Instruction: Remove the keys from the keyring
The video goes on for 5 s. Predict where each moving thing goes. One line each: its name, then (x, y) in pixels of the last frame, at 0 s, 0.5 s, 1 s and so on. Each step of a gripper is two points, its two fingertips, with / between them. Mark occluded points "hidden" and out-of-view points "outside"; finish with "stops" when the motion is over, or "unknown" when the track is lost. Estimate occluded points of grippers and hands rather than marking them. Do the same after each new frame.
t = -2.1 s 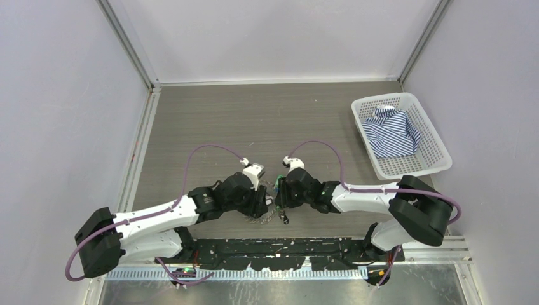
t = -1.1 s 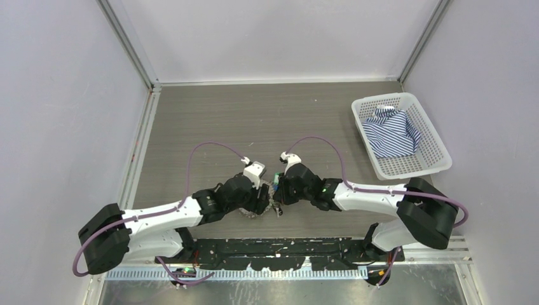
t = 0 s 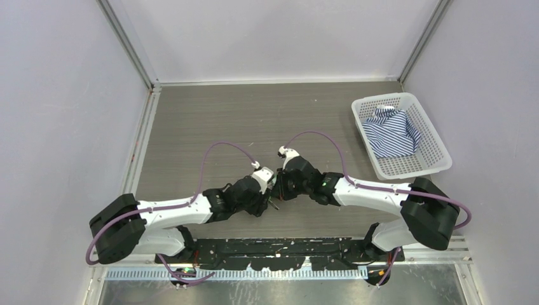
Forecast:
robot's right gripper: (273, 193)/(273, 193) (270, 189)/(270, 188) (278, 186)/(286, 184) (268, 197)/(276, 190) (264, 195)/(271, 190) (262, 194)/(268, 189) (263, 189)/(264, 187) (267, 189)/(268, 189) (274, 201)/(274, 201) (276, 207)/(277, 206) (272, 208)/(272, 207)

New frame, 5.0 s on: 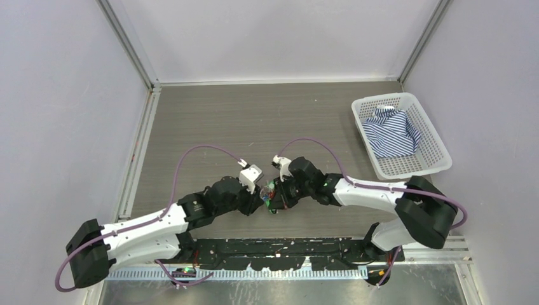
robot's left gripper: (258, 196)/(262, 200) (258, 187)/(259, 187) stops
robot's right gripper: (271, 208)/(271, 207) (263, 201)/(266, 199) (268, 195)/(273, 194) (274, 190)/(282, 187) (267, 186)/(272, 182) (266, 188)/(270, 183) (264, 193)/(268, 188) stops

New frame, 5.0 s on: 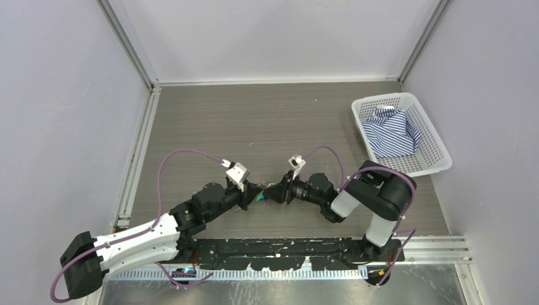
robot's left gripper: (260, 187)/(261, 188) (259, 187)/(260, 188) (262, 190)/(262, 190) (263, 191)/(263, 191) (256, 195)/(262, 200) (250, 198)/(256, 201) (256, 213)/(258, 214) (253, 218)/(259, 216) (248, 209)/(253, 207) (249, 199)/(252, 199) (255, 202)/(258, 202)
robot's right gripper: (263, 192)/(266, 190) (266, 191)/(266, 191) (276, 197)/(276, 197) (280, 195)/(280, 195) (280, 198)/(281, 198) (278, 211)/(279, 210) (270, 203)/(271, 203) (269, 201)/(270, 201) (275, 213)/(276, 213) stops

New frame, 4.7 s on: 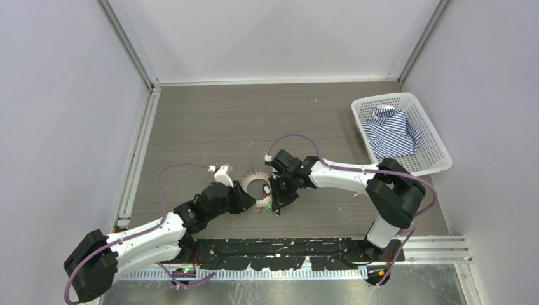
large metal keyring with colour-tagged keys: (258, 190) (258, 190) (257, 190) (259, 191) (261, 192) (263, 193) (265, 194) (268, 194) stops
robot's left gripper: (251, 200)/(254, 199) (258, 204)/(261, 204) (260, 203)/(261, 203) (256, 200)/(258, 200) (263, 201)/(266, 202) (270, 193)/(273, 195) (270, 194)/(273, 198) (277, 194)/(278, 198) (282, 192)/(283, 197) stops
robot's right gripper: (275, 209)/(275, 209) (273, 213)/(274, 213) (271, 207)/(272, 207) (275, 208)/(275, 208) (280, 209)/(280, 209) (280, 208)/(280, 208) (282, 208)/(283, 207) (285, 204)/(286, 203) stops

